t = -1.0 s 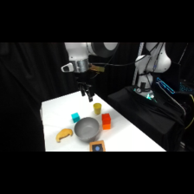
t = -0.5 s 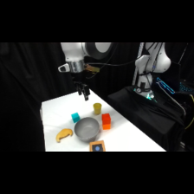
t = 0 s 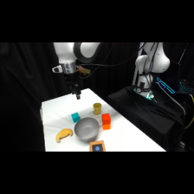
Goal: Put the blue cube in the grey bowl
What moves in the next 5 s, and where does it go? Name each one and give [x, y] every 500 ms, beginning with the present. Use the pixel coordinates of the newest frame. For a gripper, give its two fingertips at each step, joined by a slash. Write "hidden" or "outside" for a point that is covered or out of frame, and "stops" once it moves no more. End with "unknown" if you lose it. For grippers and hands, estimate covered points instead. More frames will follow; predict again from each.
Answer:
blue cube: [75, 118] [75, 118] [75, 118] [75, 118] [75, 118] [75, 118] [75, 118] [75, 118] [75, 118] [75, 114] [79, 113]
robot gripper: [79, 99]/[73, 94] [74, 105]/[70, 99] [73, 109]/[69, 103] [75, 116]/[72, 109] [76, 120]/[73, 113] [76, 119]/[73, 112] [77, 120]/[74, 113] [78, 121]/[75, 114] [77, 119]/[75, 115] [77, 115]/[75, 111] [82, 114]/[79, 111]

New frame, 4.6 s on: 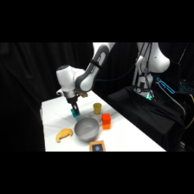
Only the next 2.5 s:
blue cube: [75, 113] [80, 113] [86, 114] [87, 120] [89, 126] [90, 130]
robot gripper: [77, 114]/[75, 110] [83, 114]/[80, 111] [89, 115]/[85, 111] [90, 120]/[86, 114] [90, 124]/[86, 118] [91, 128]/[86, 121]

